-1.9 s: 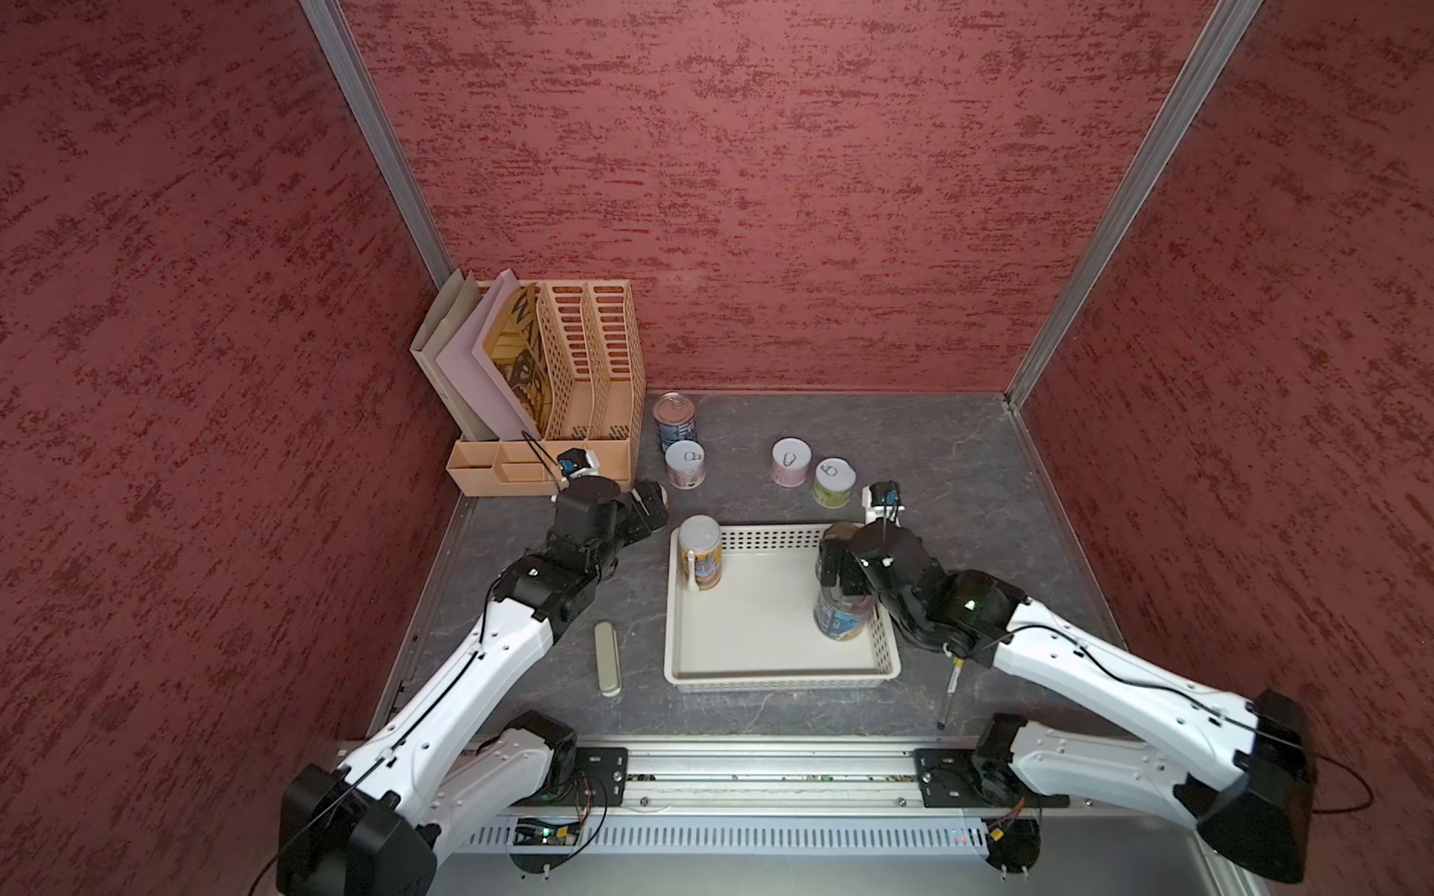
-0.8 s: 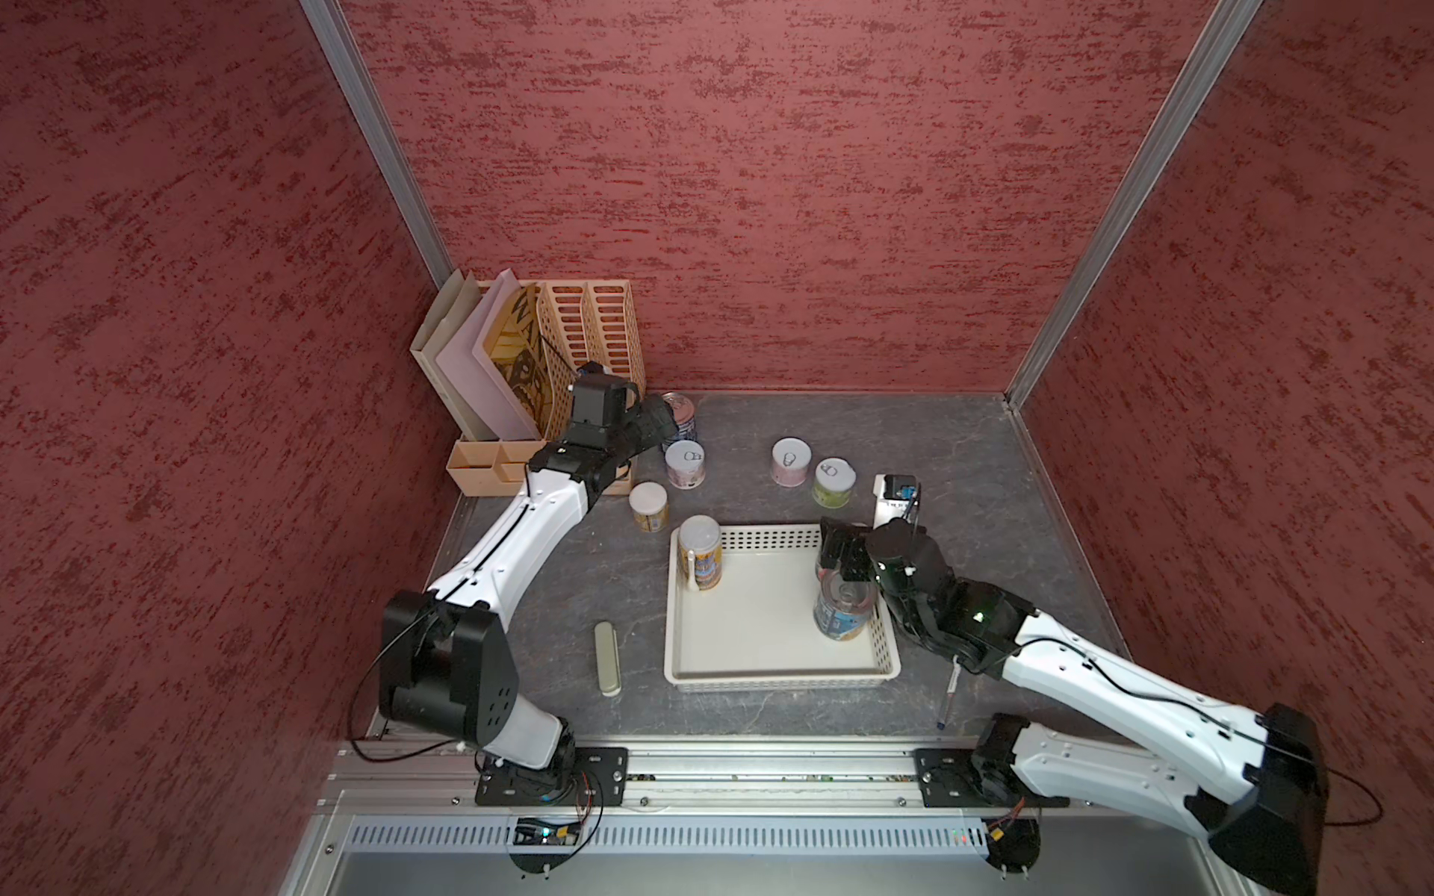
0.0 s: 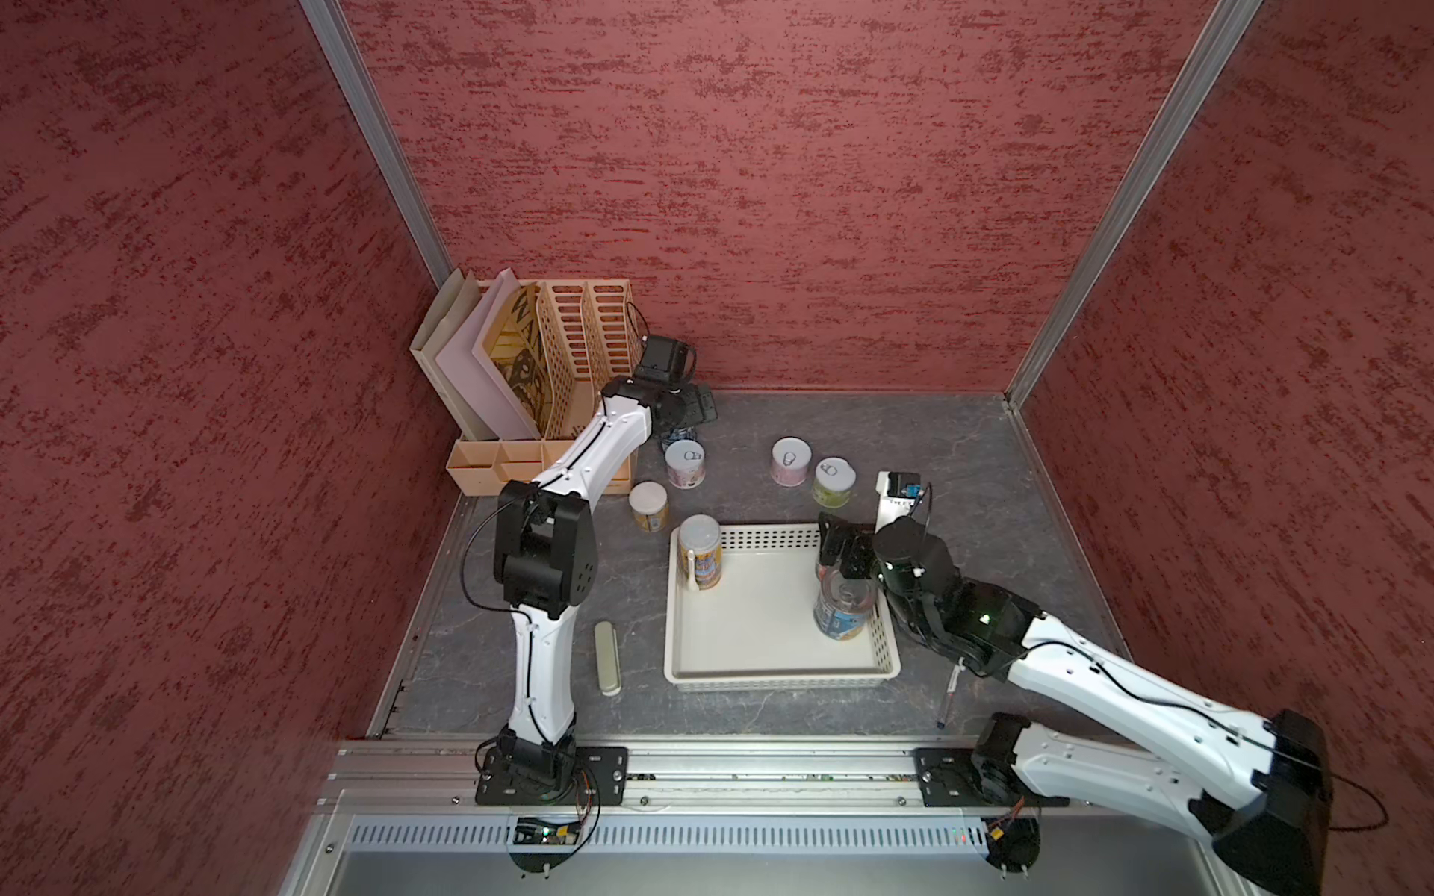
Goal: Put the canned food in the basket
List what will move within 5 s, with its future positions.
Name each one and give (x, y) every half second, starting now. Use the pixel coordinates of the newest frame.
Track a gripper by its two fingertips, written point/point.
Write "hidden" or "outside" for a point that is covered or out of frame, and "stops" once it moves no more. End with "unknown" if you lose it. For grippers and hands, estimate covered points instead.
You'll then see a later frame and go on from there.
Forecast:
large dark blue can: (674, 421) (674, 421) (674, 421) (674, 421) (679, 421) (679, 422) (686, 425) (708, 409) (721, 461) (753, 556) (727, 594)
robot's left gripper: (661, 421)/(708, 407) (657, 431)/(703, 420) (656, 419)/(701, 412) (655, 415)/(700, 411) (656, 412)/(697, 411) (656, 413)/(697, 412) (657, 401)/(700, 400) (672, 375)/(723, 376) (686, 434)/(744, 436) (728, 520)/(784, 537) (702, 564)/(755, 579)

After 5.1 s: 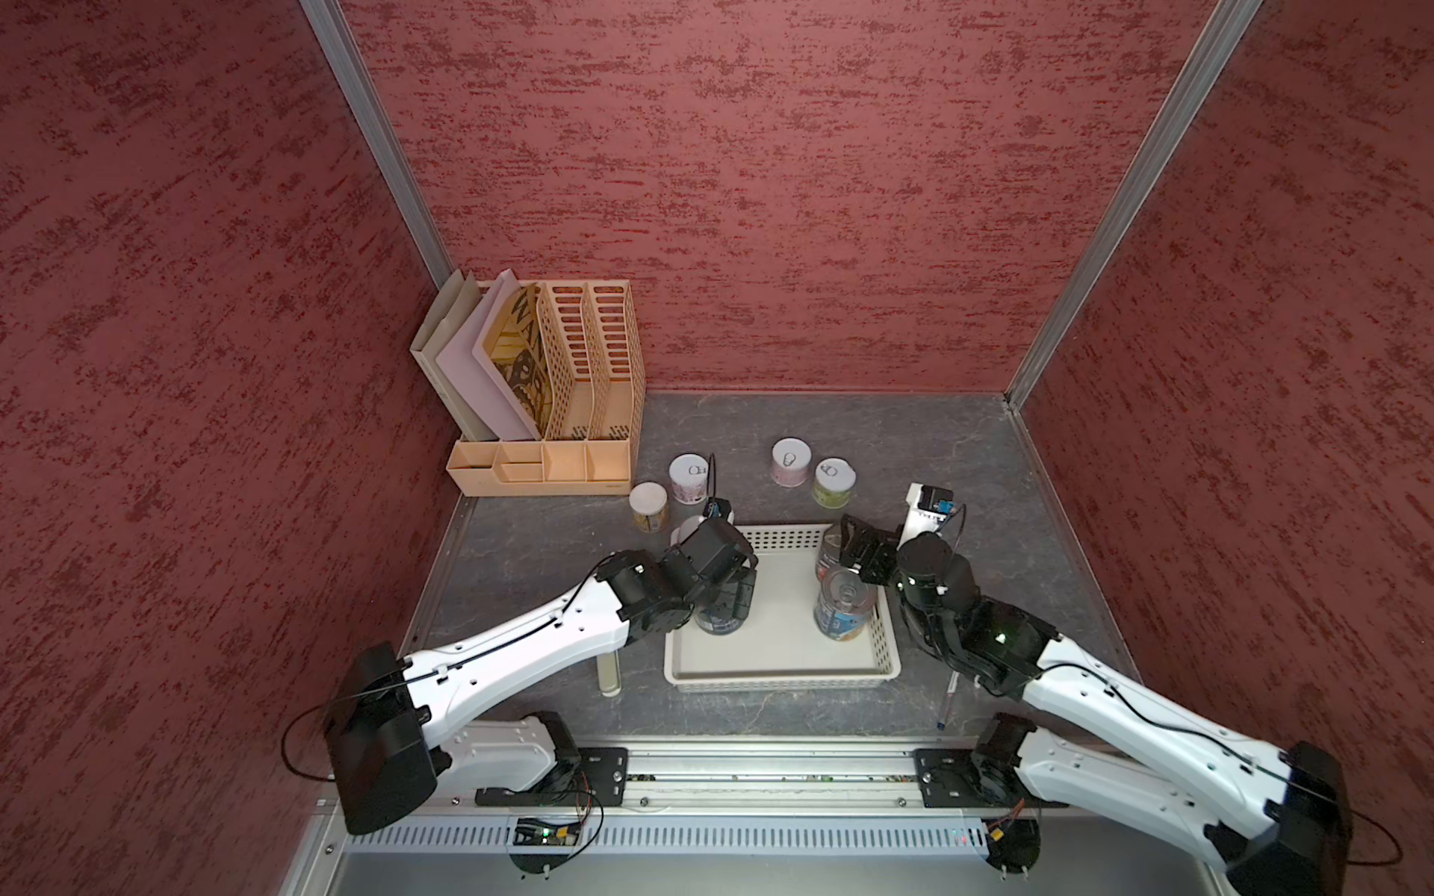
robot's left gripper: (696, 569)/(748, 583) (680, 579)/(731, 591) (679, 576)/(729, 587) (679, 576)/(728, 585) (673, 569)/(729, 576) (667, 562)/(725, 571) (650, 528)/(710, 531) (585, 521)/(637, 498) (595, 523)/(646, 500) stops
robot's right gripper: (844, 518)/(898, 527) (838, 521)/(893, 530) (838, 522)/(892, 530) (837, 522)/(892, 531) (837, 523)/(891, 531) (835, 520)/(889, 528) (820, 491)/(874, 499) (801, 451)/(853, 458) (818, 471)/(869, 473) (815, 483)/(864, 482) (819, 470)/(863, 470)

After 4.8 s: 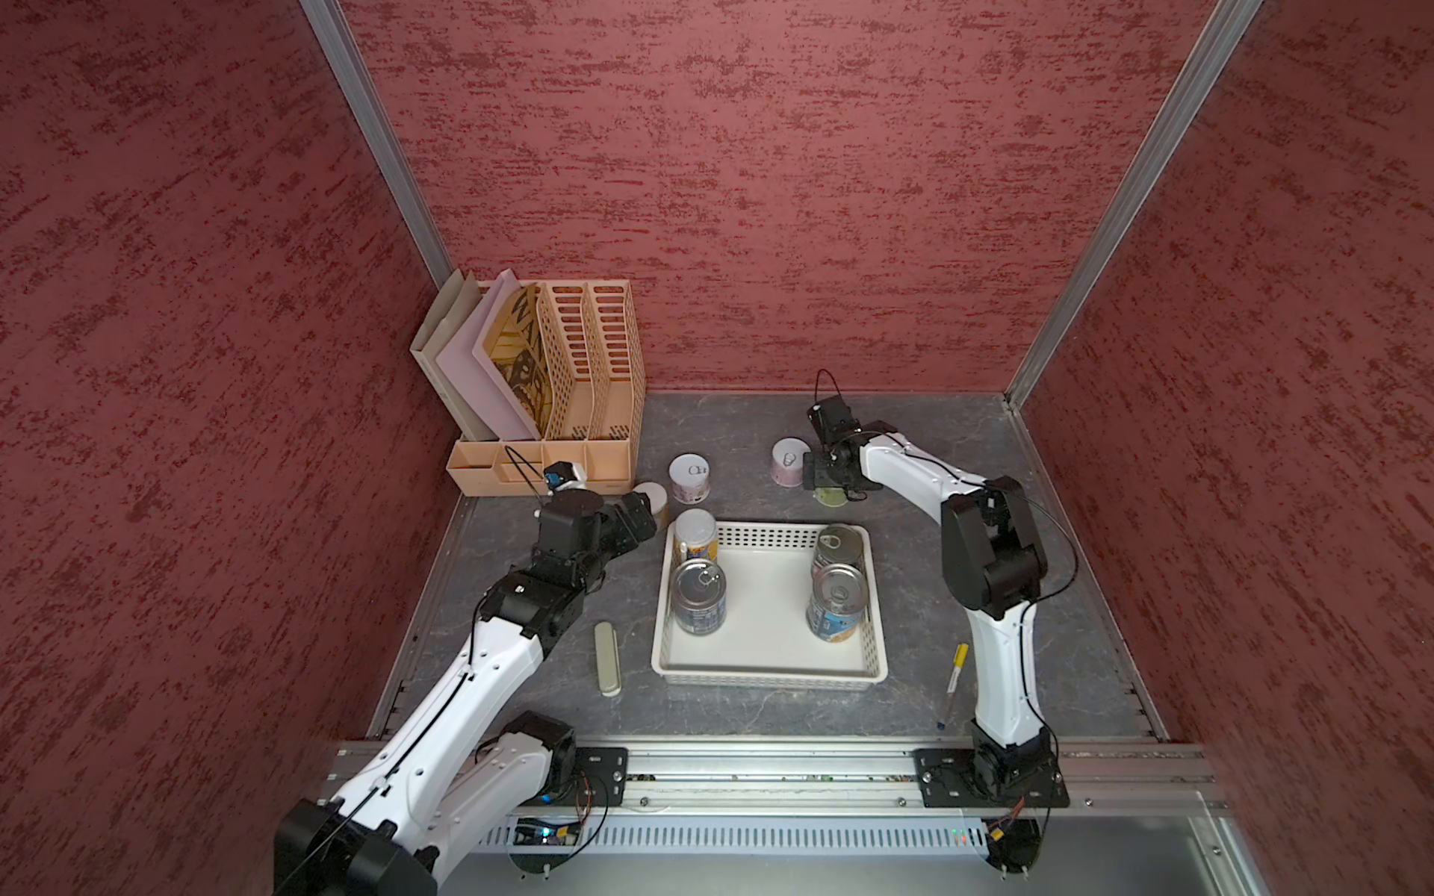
short green can: (834, 482) (835, 482) (844, 484) (860, 483) (863, 475) (819, 500) (780, 556) (768, 594) hidden hidden hidden
robot's right gripper: (818, 475)/(866, 475) (823, 469)/(861, 470) (833, 472)/(871, 473) (847, 469)/(887, 473) (865, 458)/(909, 467) (802, 490)/(848, 485) (750, 562)/(795, 541) (752, 626)/(795, 600) (772, 653)/(817, 629) (808, 659)/(853, 640) (819, 661)/(865, 647)

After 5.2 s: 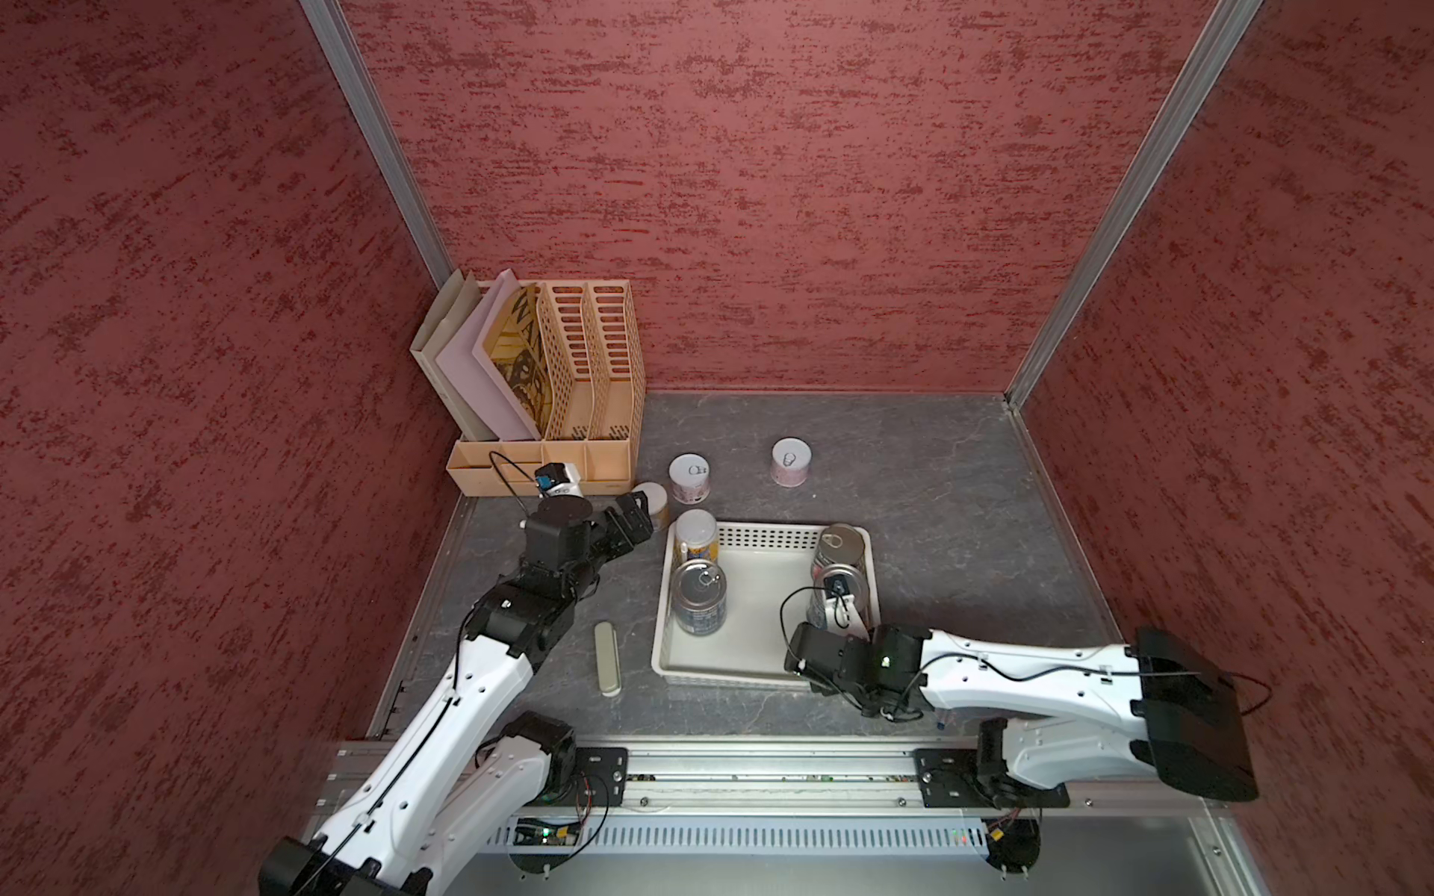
robot's left gripper: (594, 519)/(644, 496) (594, 519)/(644, 496) (598, 524)/(648, 501) (607, 522)/(657, 499) (620, 515)/(668, 492) (620, 520)/(668, 500) (622, 514)/(671, 500) (627, 508)/(667, 499) (629, 505)/(661, 497) (606, 494)/(643, 481) (637, 507)/(678, 499)
robot's right gripper: (816, 659)/(862, 646) (815, 658)/(863, 646) (818, 656)/(876, 638) (834, 649)/(894, 626) (826, 641)/(881, 612) stops

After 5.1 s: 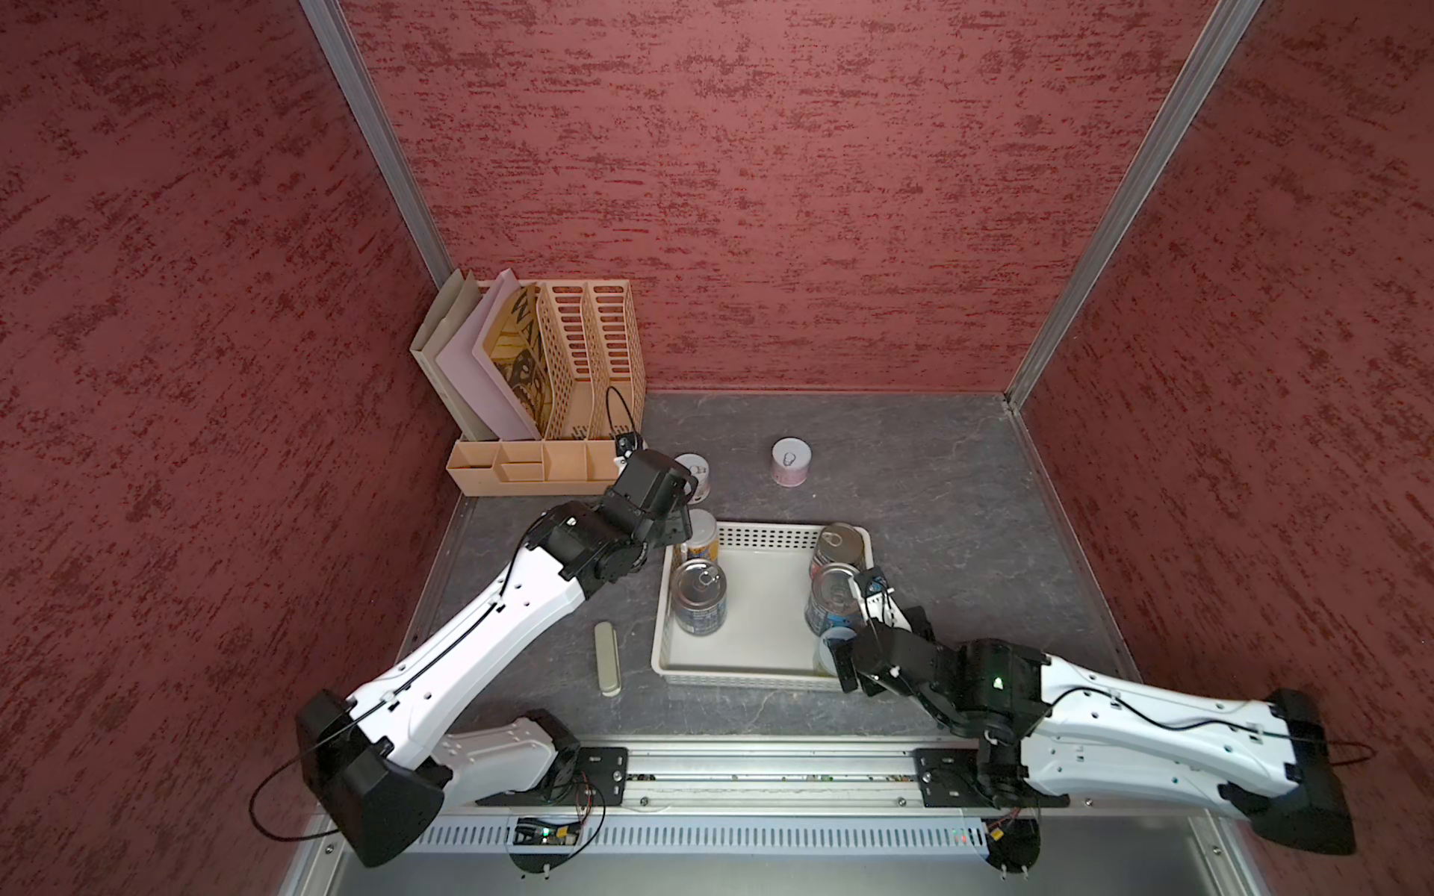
robot's left gripper: (639, 514)/(680, 507) (697, 577)/(741, 581) (701, 629)/(743, 636) (689, 642)/(730, 646) (682, 647)/(722, 649) (676, 649)/(717, 650) (672, 645)/(730, 644) (662, 624)/(725, 626) (640, 569)/(701, 564) (598, 481)/(655, 461) (572, 505)/(626, 478)
robot's right gripper: (829, 645)/(884, 618) (843, 637)/(899, 615) (847, 634)/(904, 614) (846, 635)/(903, 615) (845, 636)/(902, 616) (844, 637)/(901, 616) (844, 638)/(901, 616) (845, 637)/(901, 616) (812, 578)/(872, 554) (785, 448)/(845, 447) (787, 435)/(835, 440)

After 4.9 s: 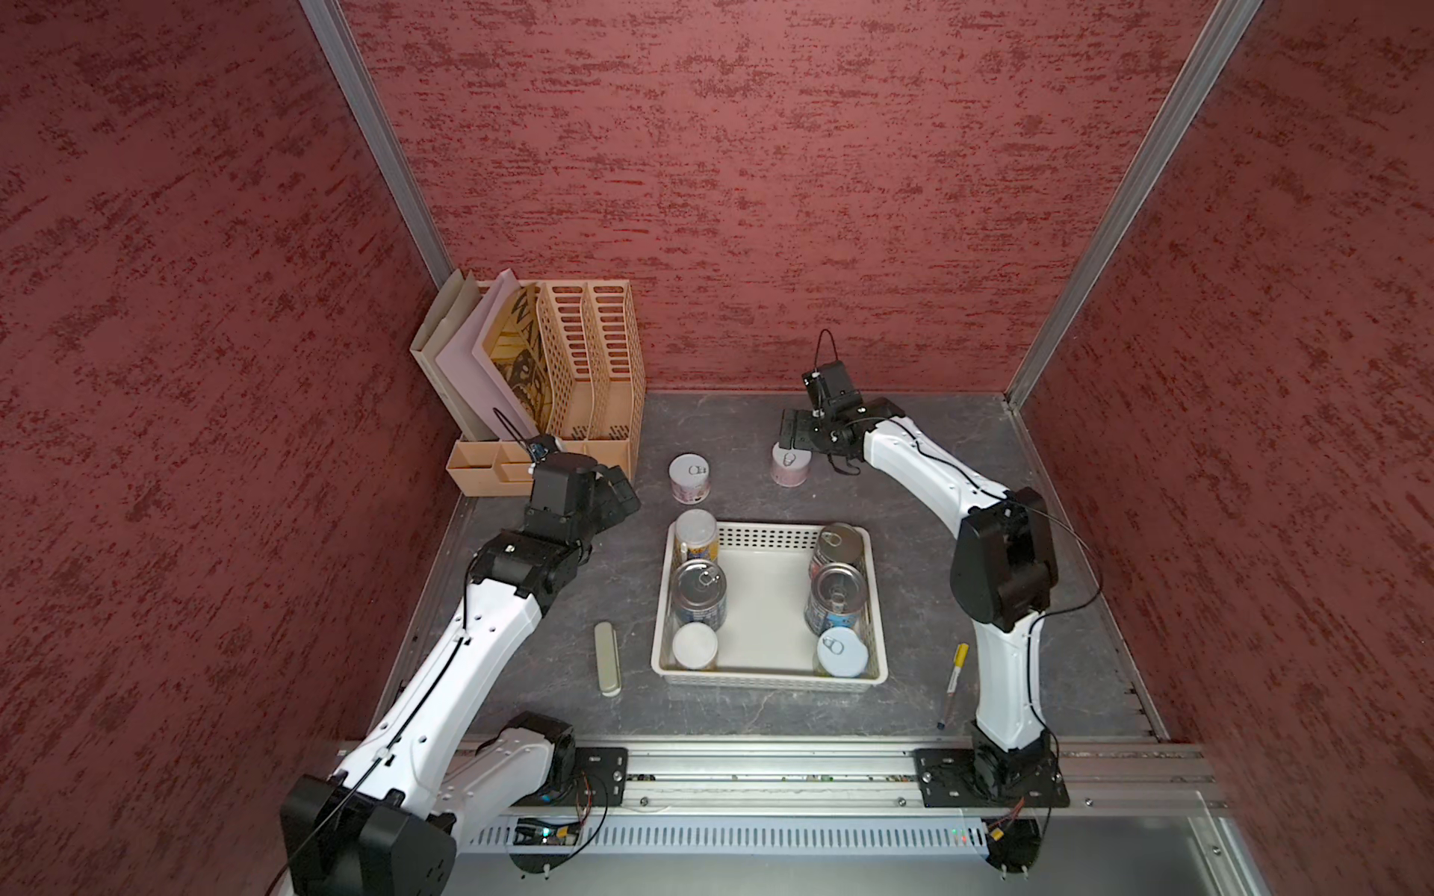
short pink can: (791, 461) (791, 461) (791, 462) (789, 463) (787, 466) (776, 467) (766, 476) (784, 517) hidden hidden hidden
robot's right gripper: (788, 429)/(836, 434) (771, 432)/(815, 436) (769, 448)/(813, 449) (769, 457)/(814, 453) (773, 458)/(809, 454) (758, 459)/(796, 452) (737, 462)/(778, 450) (762, 527)/(805, 510) (745, 581)/(785, 558) (741, 613)/(781, 587) (756, 652)/(797, 627)

